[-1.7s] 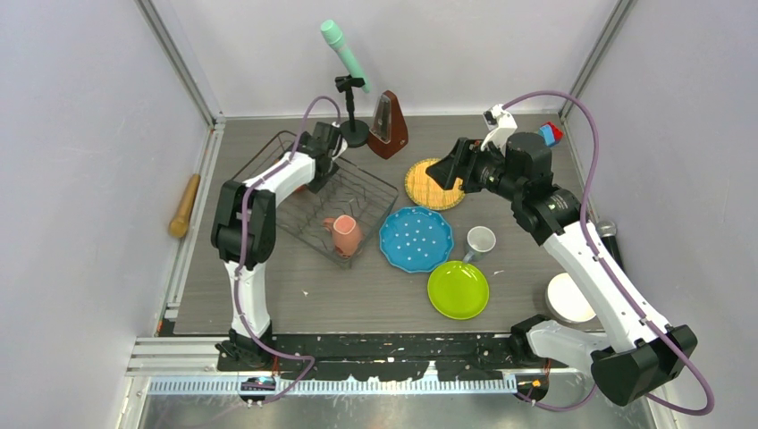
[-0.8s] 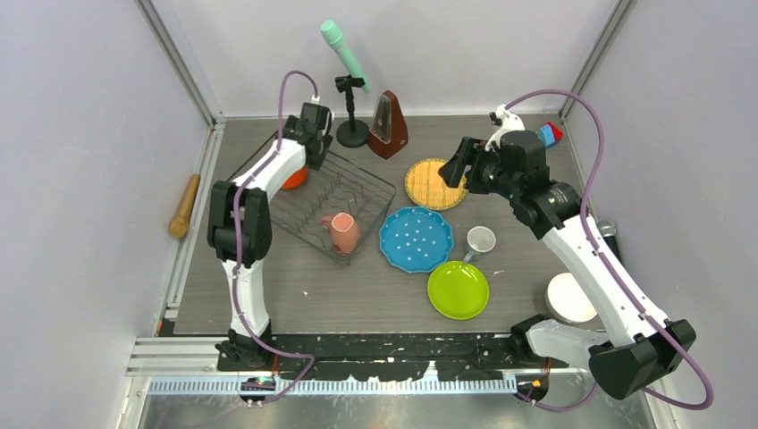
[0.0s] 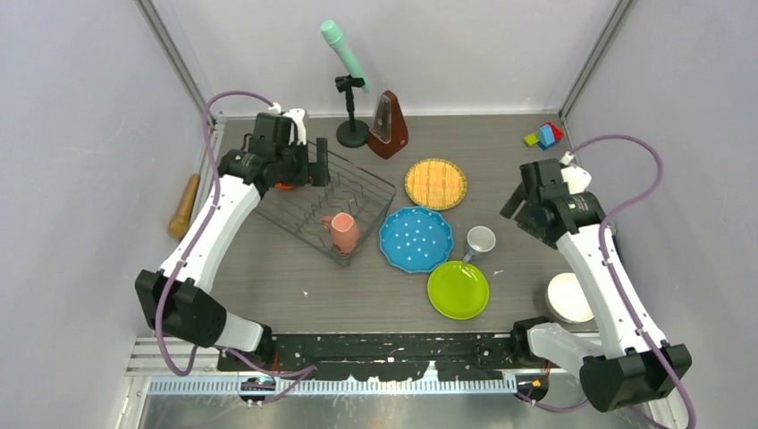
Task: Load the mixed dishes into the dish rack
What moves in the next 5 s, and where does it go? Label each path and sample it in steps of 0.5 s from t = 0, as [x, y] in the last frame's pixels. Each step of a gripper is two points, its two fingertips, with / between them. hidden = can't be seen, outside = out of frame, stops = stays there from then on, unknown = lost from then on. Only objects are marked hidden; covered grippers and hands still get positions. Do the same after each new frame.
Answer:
white bowl: [572, 297] [572, 297] [572, 297] [572, 297] [572, 297] [572, 297] [572, 297] [570, 264] [531, 207] [462, 181] [435, 181]
robot's left gripper: [294, 177]/[330, 178] [327, 208]/[355, 206] [347, 213]/[371, 214] [348, 213]/[372, 214] [354, 214]/[376, 215] [357, 216]/[377, 216] [357, 218]/[378, 218] [358, 219]/[379, 219] [373, 214]/[394, 219] [412, 206]/[437, 224] [404, 190]/[434, 207]
robot's right gripper: [513, 215]/[544, 235] [556, 247]/[575, 275] [547, 257]/[563, 281] [555, 271]/[555, 271] [561, 236]/[569, 254] [557, 254]/[573, 285] [556, 268]/[561, 279] [559, 265]/[559, 265] [551, 177]/[551, 177] [454, 161]/[454, 161] [443, 157]/[443, 157]

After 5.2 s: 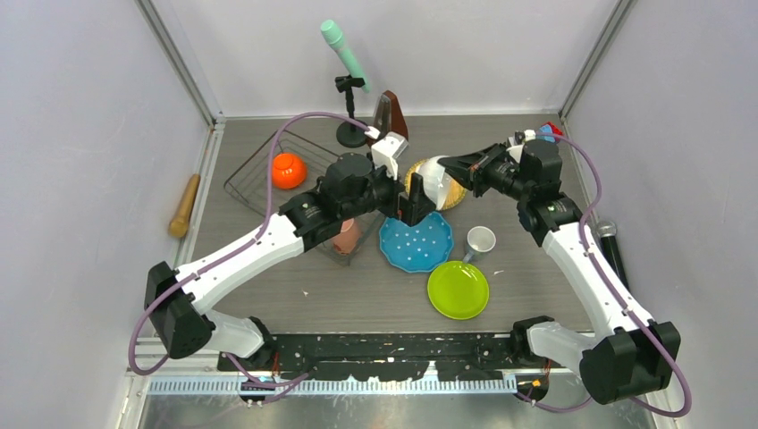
white bowl: [432, 182] [427, 185] [426, 186] [426, 186] [422, 185] [412, 183] hidden [287, 164] [279, 178] [285, 197] [286, 202]
robot's left gripper: [406, 187]/[435, 205] [409, 181]/[439, 200] [414, 185]/[439, 202] [414, 186]/[440, 206] [414, 188]/[436, 204] [400, 187]/[424, 203] [329, 149]/[357, 166] [282, 162]/[307, 176] [274, 176]/[298, 187] [276, 193]/[299, 202] [275, 195]/[304, 204]
robot's right gripper: [440, 162]/[440, 163] [437, 165]/[437, 166] [436, 167]/[436, 168] [435, 168]/[435, 168] [435, 168]/[435, 168] [433, 156]/[436, 180] [436, 163]/[445, 189] [438, 164]/[450, 190] stops

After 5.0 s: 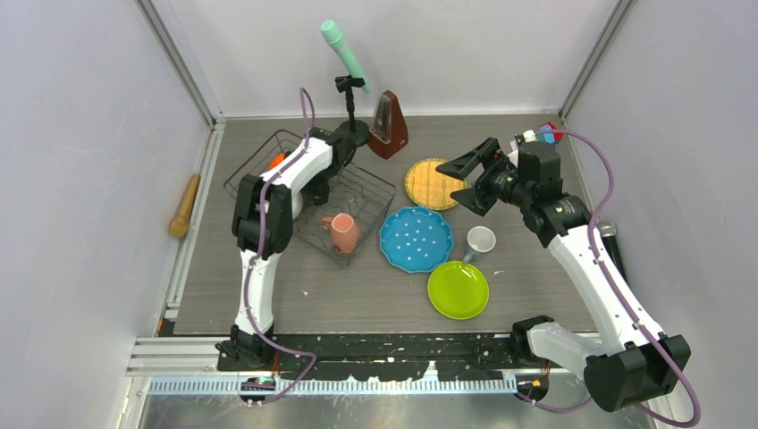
yellow woven plate: [435, 184] [435, 184] [435, 184] [435, 184] [435, 184] [434, 183] [432, 179] [447, 172] [421, 148] [372, 159] [352, 168]
robot's left gripper: [276, 195]/[303, 204] [273, 197]/[303, 202] [266, 196]/[296, 197] [292, 177]/[329, 175] [318, 198]/[348, 202] [321, 192]/[349, 202] [321, 191]/[349, 201] [319, 194]/[348, 204] [312, 193]/[342, 201] [283, 200]/[319, 203] [275, 210]/[312, 212]
robot's right gripper: [438, 169]/[451, 193] [438, 169]/[452, 193] [442, 175]/[461, 198] [452, 187]/[476, 205] [466, 188]/[481, 206] [454, 187]/[464, 204] [452, 188]/[453, 189] [469, 177]/[470, 178] [447, 145]/[448, 145] [390, 148]/[392, 148] [366, 159]/[367, 158]

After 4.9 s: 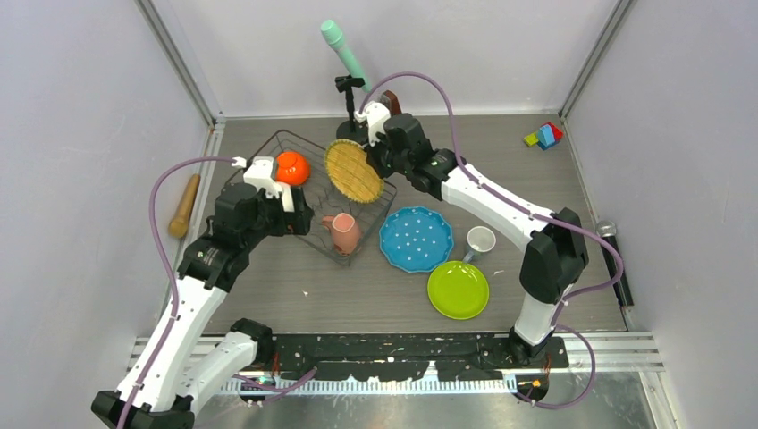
robot's left gripper: [275, 208]/[311, 210] [274, 210]/[311, 213] [274, 211]/[311, 214] [274, 211]/[311, 214] [274, 211]/[311, 215] [274, 212]/[311, 215] [274, 212]/[311, 215] [281, 214]/[317, 218] [300, 220]/[332, 225] [310, 222]/[340, 226] [316, 224]/[344, 229]
robot's right gripper: [370, 159]/[372, 158] [361, 150]/[363, 149] [364, 145]/[365, 144] [364, 168]/[365, 167] [359, 173]/[360, 171] [353, 171]/[354, 170] [337, 176]/[359, 157] [389, 162]/[416, 150] [440, 206]/[458, 205] [437, 224]/[450, 224] [440, 230]/[441, 230]

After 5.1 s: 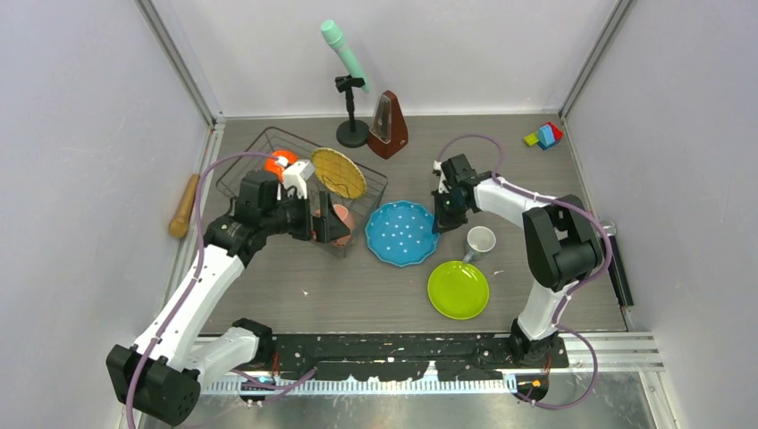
blue dotted plate: [402, 233] [423, 220] [421, 199] [409, 199] [403, 197] [397, 190] [395, 185] [396, 186] [364, 178] [339, 161] [328, 167]
robot's left gripper: [323, 225]/[349, 229] [340, 214]/[362, 217] [357, 198]/[381, 202] [378, 184]/[387, 184] [377, 186]/[381, 185] [369, 172]/[372, 172] [371, 167]/[373, 166] [326, 168]/[349, 164] [267, 207]/[302, 195] [250, 220]/[287, 207] [252, 223]/[289, 210]
robot's right gripper: [438, 231]/[438, 231] [460, 216]/[460, 216] [463, 187]/[463, 186] [446, 191]/[446, 191] [425, 178]/[446, 173] [429, 174]/[450, 175] [424, 173]/[428, 174] [428, 177]/[434, 177] [380, 166]/[387, 161] [351, 144]/[356, 138] [336, 152]/[340, 145]

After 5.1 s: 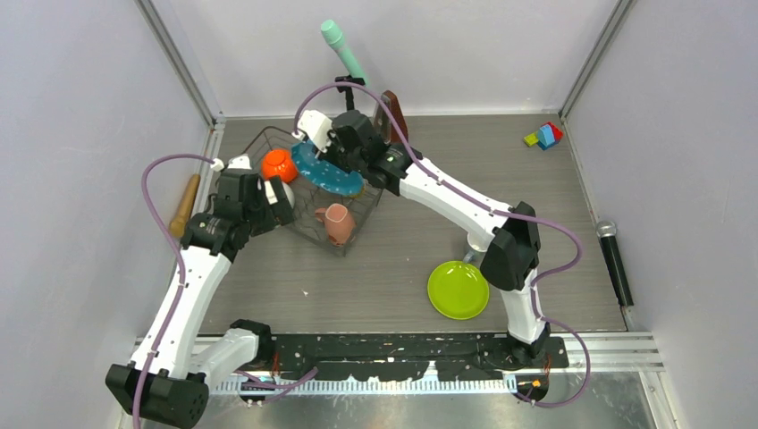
orange bowl: [280, 166] [280, 166] [280, 166] [280, 166] [278, 166] [277, 165] [276, 165] [280, 164] [310, 159] [316, 159] [320, 159]
white bowl: [276, 200] [276, 200] [276, 200] [276, 200] [275, 200] [273, 199] [273, 198] [277, 197] [301, 190] [306, 190] [309, 190]
yellow woven plate: [338, 173] [338, 173] hidden hidden hidden hidden [335, 171] [339, 171] [365, 177] [370, 179] [373, 180]
blue dotted plate: [326, 168] [323, 171] [330, 185] [332, 184] [330, 183] [327, 181] [326, 180] [329, 181] [355, 185] [359, 186] [362, 187]
wire dish rack: [302, 190] [302, 190] [302, 190] [302, 190] [301, 189] [299, 189] [298, 188] [302, 188] [329, 187] [334, 187] [338, 187]
pink mug: [336, 224] [336, 224] [336, 224] [336, 224] [336, 223] [335, 222] [334, 222] [336, 222] [353, 229] [357, 229] [360, 230]
robot's left gripper: [253, 224]/[290, 211] [254, 226]/[290, 214] [256, 227]/[291, 214] [256, 227]/[292, 214] [253, 229]/[288, 216] [256, 230]/[291, 217] [277, 234]/[301, 217] [299, 232]/[302, 229] [317, 231]/[318, 229] [317, 236]/[328, 225] [296, 222]/[319, 209]
robot's right gripper: [334, 152]/[338, 144] [332, 150]/[336, 143] [338, 174]/[342, 167] [337, 169]/[341, 162] [327, 164]/[331, 157] [303, 158]/[321, 135] [353, 164]/[378, 147] [449, 209]/[477, 208] [476, 243]/[499, 252] [489, 247]/[509, 262] [481, 235]/[496, 249]

